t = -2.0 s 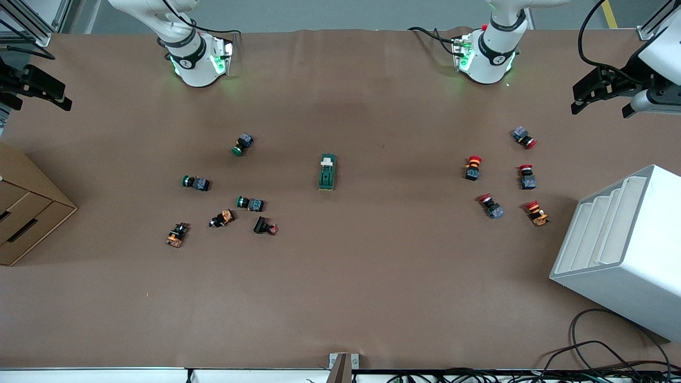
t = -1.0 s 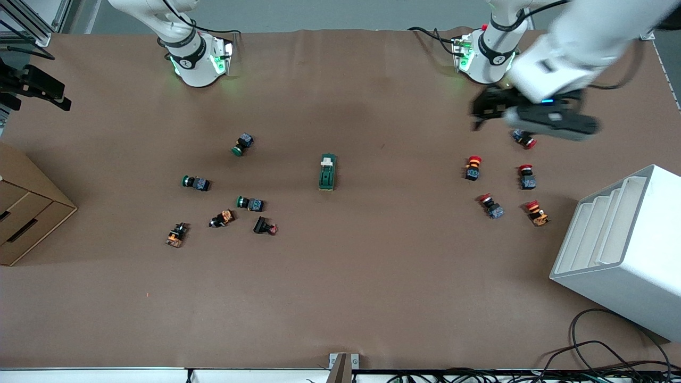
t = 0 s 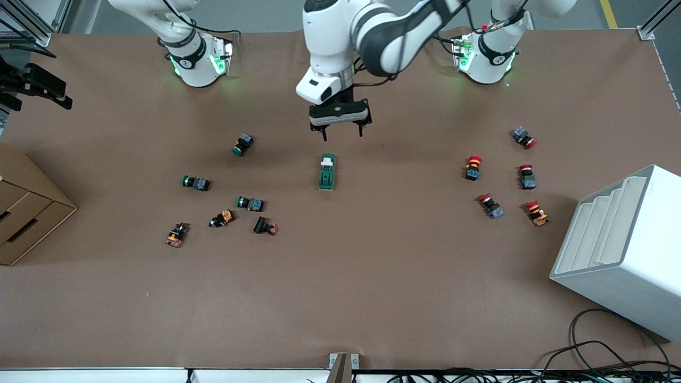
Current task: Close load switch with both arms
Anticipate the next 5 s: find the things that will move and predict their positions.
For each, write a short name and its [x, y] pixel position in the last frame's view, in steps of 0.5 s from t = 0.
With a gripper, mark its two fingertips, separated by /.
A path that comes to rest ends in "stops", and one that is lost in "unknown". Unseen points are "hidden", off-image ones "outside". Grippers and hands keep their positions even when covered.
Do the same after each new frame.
robot's left gripper: [326, 139]/[359, 135] [316, 153]/[343, 148] [315, 149]/[341, 146] [315, 154]/[341, 154] [319, 161]/[344, 160] stops
robot's right gripper: [22, 107]/[69, 105] [19, 108]/[67, 106] [35, 135]/[80, 134] [49, 158]/[92, 157] [127, 153]/[161, 169] [229, 148]/[253, 171] [293, 152]/[311, 176] [314, 154]/[329, 176] [321, 151]/[336, 172] [324, 158]/[338, 178] [325, 159]/[339, 180]

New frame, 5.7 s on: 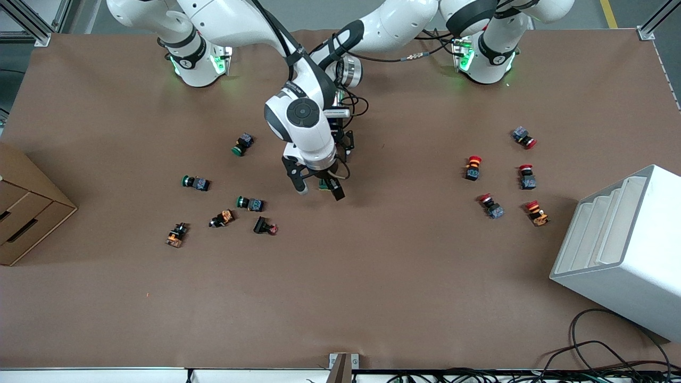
robot's left gripper: [319, 163]/[345, 162] [319, 163]/[344, 162] [319, 163]/[344, 162] [315, 164]/[341, 163] [315, 165]/[340, 164] [313, 166]/[338, 166] [314, 168]/[339, 168] [312, 170]/[338, 170] [313, 173]/[338, 172] [306, 172]/[333, 169] [303, 176]/[331, 173]
robot's right gripper: [326, 175]/[338, 197] [326, 178]/[338, 200] [325, 181]/[338, 203] [323, 185]/[336, 207] [323, 188]/[337, 210] [323, 190]/[336, 211] [323, 195]/[336, 217] [294, 212]/[311, 236] [201, 220]/[230, 236] [82, 202]/[119, 204] [44, 182]/[86, 186]

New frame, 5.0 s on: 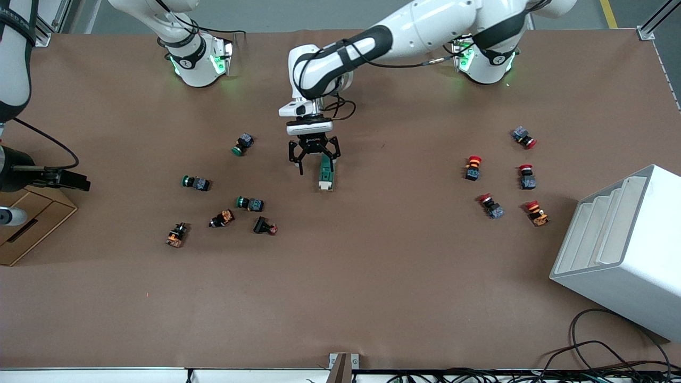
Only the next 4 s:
robot's left gripper: [303, 175]/[331, 172] [308, 177]/[339, 175] [326, 172]/[359, 168] [344, 186]/[378, 179] [398, 185]/[438, 178] [514, 156]/[562, 151] [565, 130]/[614, 128] [576, 108]/[624, 109] [573, 110]/[621, 111]
robot's right gripper: [45, 183]/[86, 186] [59, 171]/[100, 172] [51, 149]/[94, 149] [36, 119]/[81, 120] [27, 111]/[73, 112] stops

